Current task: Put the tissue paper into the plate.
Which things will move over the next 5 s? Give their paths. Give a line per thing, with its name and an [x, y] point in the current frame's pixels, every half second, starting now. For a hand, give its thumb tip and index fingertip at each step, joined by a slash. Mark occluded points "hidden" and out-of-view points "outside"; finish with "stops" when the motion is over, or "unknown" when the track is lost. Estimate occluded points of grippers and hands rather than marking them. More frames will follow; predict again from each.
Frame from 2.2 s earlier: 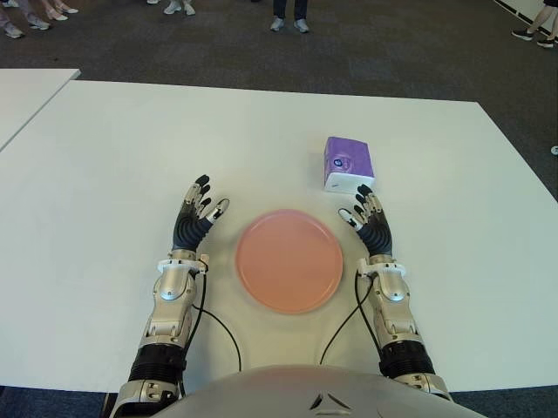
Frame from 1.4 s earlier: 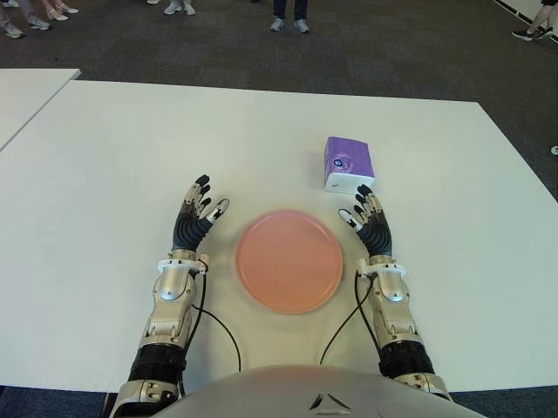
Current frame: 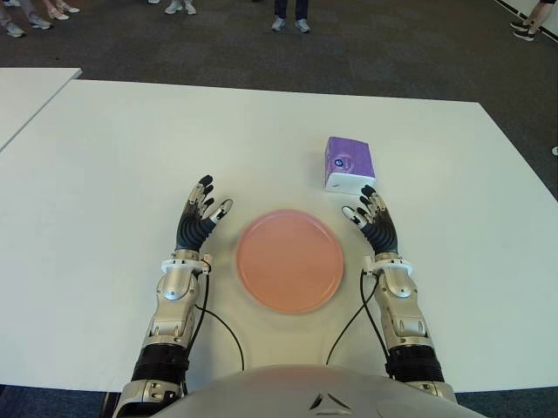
right robot hand: [344, 207]/[363, 187] [372, 191]/[402, 165] [391, 150]/[434, 107] [397, 111]/[444, 57] [388, 83]/[424, 33] [378, 64]/[406, 16] [366, 86]/[391, 34] [342, 119]/[355, 72] [337, 137]/[345, 92] [331, 153]/[332, 111] [326, 167]/[326, 127]

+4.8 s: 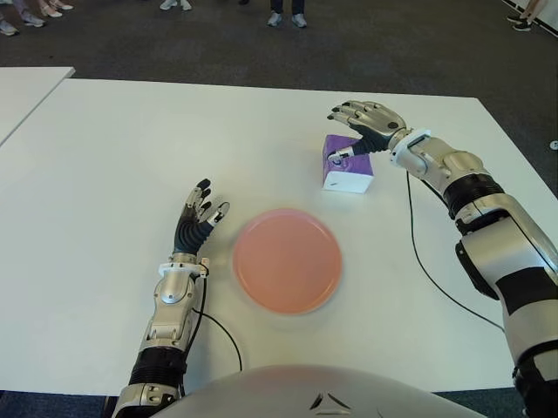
purple and white tissue pack: [348, 165] [348, 165] [348, 165] [349, 165] [349, 165] [350, 165] [350, 166] [348, 172] [350, 179] [351, 185] [352, 184]
right robot hand: [328, 159]/[328, 118] [324, 179]/[323, 142] [328, 180]/[330, 143] [329, 180]/[333, 144] [329, 179]/[334, 145] [329, 179]/[335, 145] [326, 181]/[334, 148] [326, 191]/[331, 155] [329, 200]/[332, 162] [332, 207]/[333, 168] [333, 207]/[333, 167]

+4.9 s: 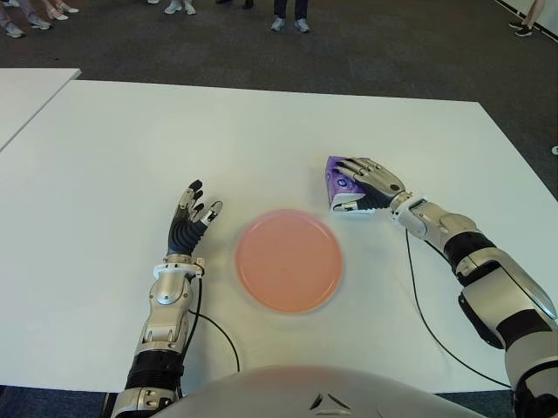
purple and white tissue pack: [351, 185] [352, 184] [352, 183] [352, 183] [352, 183] [352, 182] [352, 181] [353, 179] [356, 177] stops
right robot hand: [333, 208]/[333, 168] [334, 202]/[334, 163] [345, 172]/[346, 123] [346, 166]/[347, 115] [343, 178]/[343, 131] [340, 192]/[337, 150] [337, 202]/[333, 164] [338, 199]/[336, 160] [340, 195]/[342, 157] [341, 189]/[346, 154] [343, 185]/[347, 151]

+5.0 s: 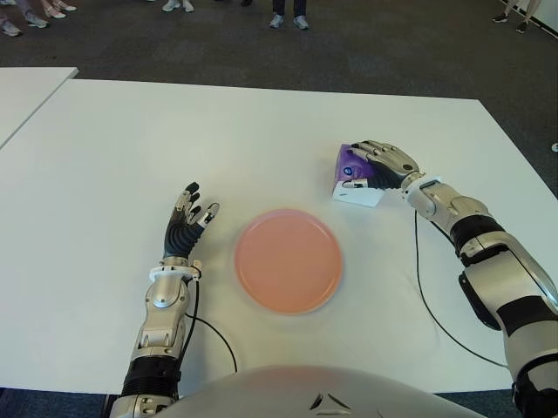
left robot hand: [217, 204]/[197, 184] [217, 204]/[197, 184] [217, 206]/[196, 185] [216, 206]/[195, 186] [216, 207]/[194, 186] [215, 207]/[194, 186] [215, 208]/[192, 187] [212, 208]/[188, 188] [207, 208]/[183, 188] [203, 211]/[180, 190] [201, 212]/[178, 192]
right robot hand: [343, 185]/[347, 151] [343, 185]/[347, 151] [342, 185]/[346, 151] [337, 188]/[342, 154] [335, 191]/[341, 155] [333, 194]/[340, 157] [331, 196]/[340, 159] [329, 192]/[343, 158] [327, 190]/[344, 158] [326, 198]/[342, 160] [328, 202]/[340, 161]

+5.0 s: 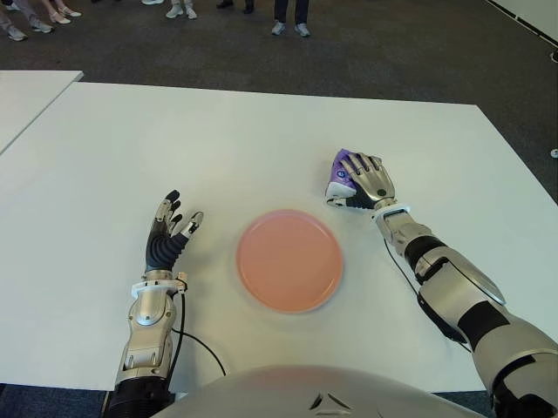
left robot hand: [201, 212]/[178, 192] [200, 214]/[177, 193] [199, 215]/[176, 194] [199, 215]/[175, 194] [196, 216]/[172, 195] [194, 216]/[170, 196] stops
right robot hand: [328, 202]/[340, 161] [328, 203]/[337, 160] [328, 203]/[337, 161] [328, 202]/[341, 159] [327, 199]/[342, 161] [326, 196]/[344, 160] [327, 193]/[346, 158] [327, 191]/[348, 158] [328, 187]/[352, 156] [330, 179]/[354, 152] [333, 170]/[355, 145]

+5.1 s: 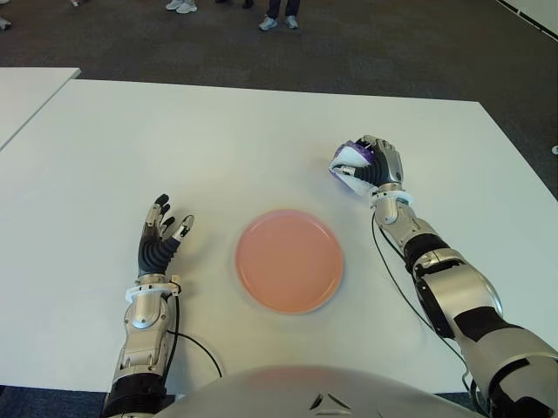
purple and white tissue pack: [356, 169] [361, 155] [355, 138] [350, 125] [339, 133] [310, 181] [297, 221] [296, 247] [297, 244] [295, 241] [292, 248]
left robot hand: [192, 216]/[167, 195] [191, 215]/[166, 195] [194, 213]/[169, 193] [197, 212]/[172, 192] [199, 211]/[174, 191] [200, 210]/[176, 189] stops
right robot hand: [334, 169]/[355, 144] [339, 154]/[363, 130] [334, 141]/[358, 109] [330, 129]/[353, 91] [322, 139]/[343, 96] [294, 195]/[304, 149] [285, 241]/[280, 190] [281, 269]/[274, 221] [282, 263]/[276, 219] [279, 260]/[275, 217] [283, 272]/[265, 220]

